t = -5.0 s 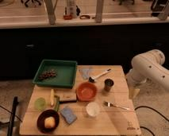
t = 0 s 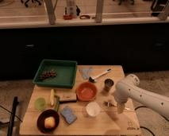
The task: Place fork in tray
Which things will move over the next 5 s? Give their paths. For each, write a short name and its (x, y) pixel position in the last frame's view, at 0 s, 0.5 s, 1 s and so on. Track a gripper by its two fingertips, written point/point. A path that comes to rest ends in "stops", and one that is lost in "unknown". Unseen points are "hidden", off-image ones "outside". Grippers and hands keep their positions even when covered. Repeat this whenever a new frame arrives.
robot's right gripper: (120, 113)/(112, 96) (121, 114)/(113, 96) (121, 114)/(114, 97) (122, 114)/(114, 97) (122, 115)/(115, 98) (123, 115)/(115, 98) (123, 115)/(116, 98) (122, 115)/(114, 98) (120, 112)/(115, 100) (119, 107)/(118, 104) (119, 106)/(118, 105)

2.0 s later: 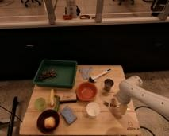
silver fork: (116, 106) (116, 106) (116, 106) (116, 106) (116, 106) (116, 105) (117, 106) (118, 103) (118, 101) (119, 98) (115, 96)
robot's right gripper: (122, 115)/(115, 98) (123, 115)/(115, 98) (123, 115)/(116, 98) (122, 115)/(114, 98) (120, 112)/(115, 100) (119, 107)/(118, 104) (119, 106)/(118, 105) (121, 106)/(120, 105) (122, 102)/(121, 101) (119, 100)/(119, 99) (116, 98)/(115, 97)

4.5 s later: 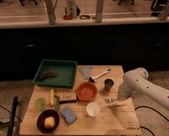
silver fork: (119, 98) (115, 96) (111, 94) (107, 92) (103, 90) (99, 88) (95, 86) (91, 84) (87, 82) (85, 81) (83, 80)
robot's right gripper: (119, 100)/(119, 99) (116, 98)/(115, 97) (111, 96)/(110, 95) (105, 93)/(105, 92) (100, 91)/(100, 90) (97, 89)/(96, 88) (94, 87)/(93, 86) (91, 85)/(91, 84) (89, 83)/(88, 82) (86, 81)/(86, 80) (84, 79)/(83, 79)

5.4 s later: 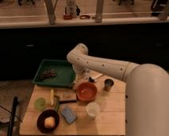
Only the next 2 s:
silver fork: (79, 78) (74, 78) (70, 76) (68, 75) (66, 75)
robot's right gripper: (80, 79)/(79, 78) (75, 78)/(74, 77) (71, 76)/(71, 76) (68, 75)/(67, 75) (66, 74)/(65, 74)

